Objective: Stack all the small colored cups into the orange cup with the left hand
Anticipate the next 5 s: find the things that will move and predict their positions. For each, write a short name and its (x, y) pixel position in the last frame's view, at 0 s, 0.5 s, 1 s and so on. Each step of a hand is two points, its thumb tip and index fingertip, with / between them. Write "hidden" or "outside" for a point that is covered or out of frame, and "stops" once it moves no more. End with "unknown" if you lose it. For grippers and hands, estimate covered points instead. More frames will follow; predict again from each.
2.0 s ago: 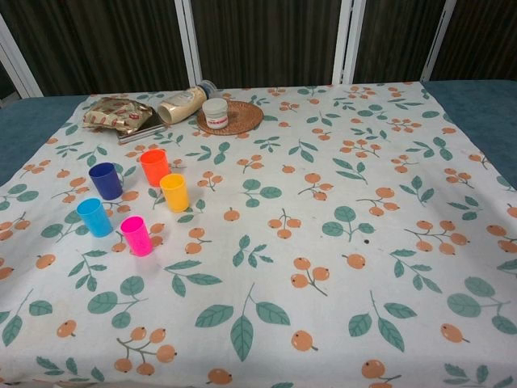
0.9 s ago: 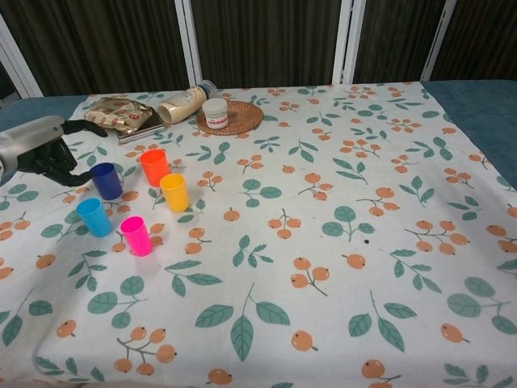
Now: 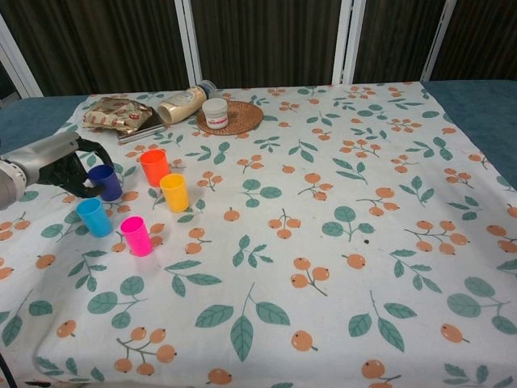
dark blue cup: (105, 183) (120, 129) (143, 144) (153, 164) stops
yellow cup: (174, 192) (174, 192) (174, 192) (174, 192) (174, 192) (174, 192) (174, 193) (172, 171) (151, 142) (149, 153) (154, 165)
left robot hand: (103, 188)/(112, 168) (118, 133)/(124, 112) (142, 149)/(148, 127) (152, 159)/(159, 109) (148, 188)/(164, 135) (168, 200)/(181, 163) (170, 202)/(178, 174) (168, 179)/(172, 152) (147, 150)/(151, 124) (144, 161)/(147, 135) (129, 173)/(141, 117)

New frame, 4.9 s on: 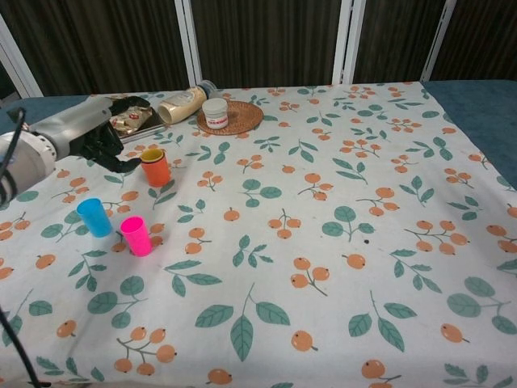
light blue cup: (95, 217) (95, 217) (93, 215) (106, 177) (142, 117) (153, 139) (150, 156) (154, 165) stops
pink cup: (137, 236) (137, 236) (137, 236) (137, 236) (137, 236) (137, 236) (137, 236) (137, 236) (137, 236) (137, 236) (137, 221)
left robot hand: (140, 161)/(149, 104) (84, 222)/(106, 168) (89, 222)/(104, 189) (107, 185)/(115, 164) (144, 125)/(148, 101) (155, 146)/(158, 124) (151, 159)/(156, 129) (154, 167)/(165, 108) (139, 225)/(159, 172) (133, 246)/(149, 216) (139, 228)/(147, 208)

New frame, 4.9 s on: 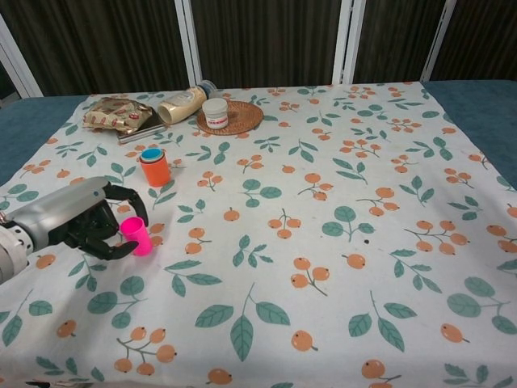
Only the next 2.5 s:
pink cup: (136, 236) (142, 160) (146, 120) (147, 142) (149, 159) (152, 163)
left robot hand: (137, 243)/(146, 223) (145, 166)/(151, 146) (150, 125)/(154, 106) (150, 147)/(154, 128) (135, 167)/(145, 131) (104, 175)/(127, 105)

